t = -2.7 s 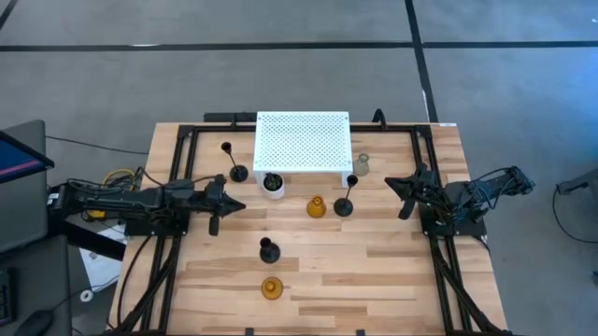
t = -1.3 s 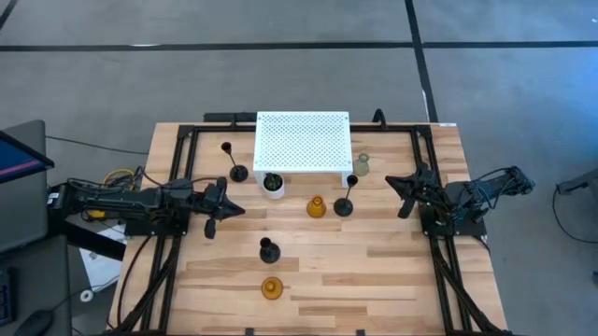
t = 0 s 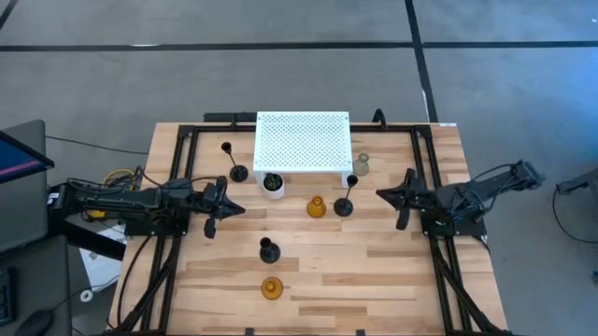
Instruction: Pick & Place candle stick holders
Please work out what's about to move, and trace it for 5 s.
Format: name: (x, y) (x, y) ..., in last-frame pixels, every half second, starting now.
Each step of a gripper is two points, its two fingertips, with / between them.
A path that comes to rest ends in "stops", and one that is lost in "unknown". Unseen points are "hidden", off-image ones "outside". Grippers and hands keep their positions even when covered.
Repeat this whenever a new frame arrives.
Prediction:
tall black candlestick holder: (346, 196) (346, 196) (346, 196) (346, 196) (346, 196) (346, 196) (346, 196) (346, 197) (346, 199) (345, 186) (339, 152)
robot's right gripper: (376, 193)/(376, 193) (369, 203)/(369, 203) (367, 197)/(367, 197) (361, 197)/(363, 190) (352, 200)/(356, 187) (346, 191)/(351, 180) (342, 191)/(346, 183) (343, 190)/(343, 189) (338, 192)/(338, 192) (343, 178)/(343, 178) (334, 143)/(334, 143)

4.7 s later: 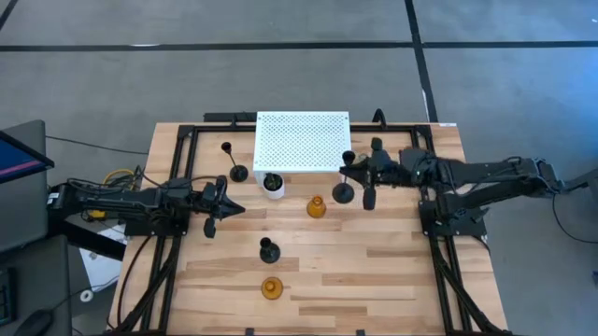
tall black candlestick holder: (345, 177) (335, 134) (331, 115) (330, 101) stops
robot's right gripper: (340, 169)/(340, 169) (330, 126)/(330, 126) (334, 94)/(334, 94) (327, 87)/(327, 87) (328, 90)/(328, 90) (327, 94)/(329, 90) (333, 97)/(338, 85) (359, 114)/(361, 105) (358, 144)/(358, 143) (352, 160)/(352, 160) (358, 177)/(358, 177)

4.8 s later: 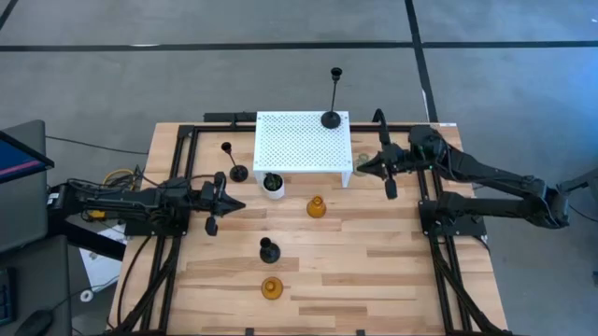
robot's left gripper: (246, 206)/(246, 206) (246, 206)/(246, 206) (246, 206)/(246, 206) (247, 197)/(247, 197) (243, 188)/(243, 188) (231, 173)/(231, 173) (229, 171)/(229, 171) (227, 168)/(232, 173) (224, 161)/(236, 171) (225, 159)/(239, 168) (225, 158)/(239, 167)
robot's right gripper: (357, 170)/(357, 170) (357, 181)/(357, 181) stops

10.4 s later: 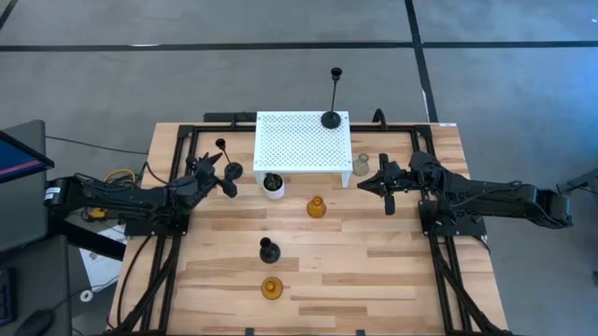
short black candlestick holder: (229, 159) (229, 159) (229, 159) (229, 159) (229, 159) (229, 159) (232, 156) (235, 153) (239, 132) (256, 117) (282, 109)
robot's left gripper: (224, 153)/(238, 164) (224, 153)/(238, 164) (224, 153)/(238, 164) (221, 152)/(236, 162) (218, 149)/(234, 157) (224, 149)/(237, 155) (229, 152)/(232, 153) (235, 149)/(236, 150) (236, 128)/(237, 128) (266, 107)/(267, 107) (300, 100)/(301, 100)

